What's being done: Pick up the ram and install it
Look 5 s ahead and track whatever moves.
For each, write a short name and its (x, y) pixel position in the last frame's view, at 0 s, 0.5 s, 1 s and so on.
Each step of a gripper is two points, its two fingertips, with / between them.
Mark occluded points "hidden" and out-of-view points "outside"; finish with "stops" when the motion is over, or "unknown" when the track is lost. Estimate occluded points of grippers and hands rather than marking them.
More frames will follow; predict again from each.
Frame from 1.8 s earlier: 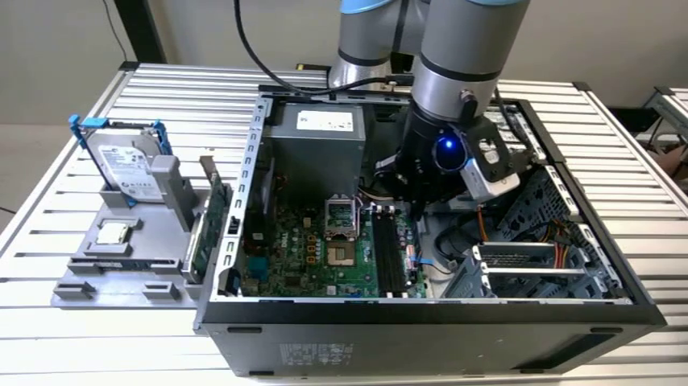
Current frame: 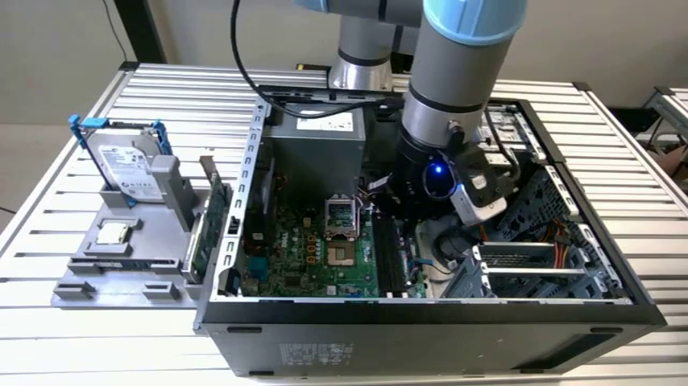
gripper: (406, 232)/(406, 232) (402, 235)/(402, 235) (400, 238)/(400, 238) (400, 239)/(400, 239) (400, 240)/(400, 240) (400, 240)/(400, 240) (399, 241)/(399, 241) (398, 244)/(398, 244) (398, 244)/(398, 244) (428, 239)/(371, 238) (430, 235)/(372, 235)

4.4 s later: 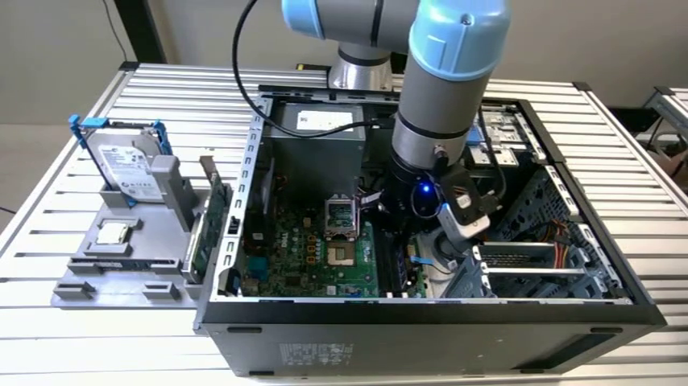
gripper: (428, 239)/(371, 238) (429, 237)/(371, 236) (434, 228)/(373, 227) (437, 222)/(375, 221) (404, 227)/(404, 227) stops

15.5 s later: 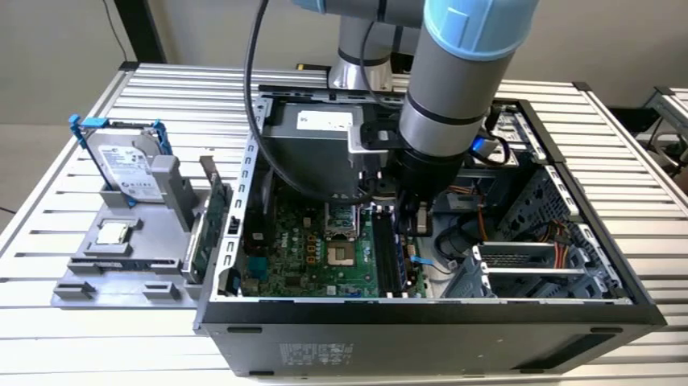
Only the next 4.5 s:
gripper: (401, 230)/(401, 230) (400, 234)/(400, 234) (399, 237)/(399, 237) (399, 240)/(399, 240) (399, 240)/(399, 240) (401, 232)/(401, 232) (405, 223)/(405, 223) (408, 212)/(408, 212) (412, 202)/(412, 202) (412, 201)/(412, 201)

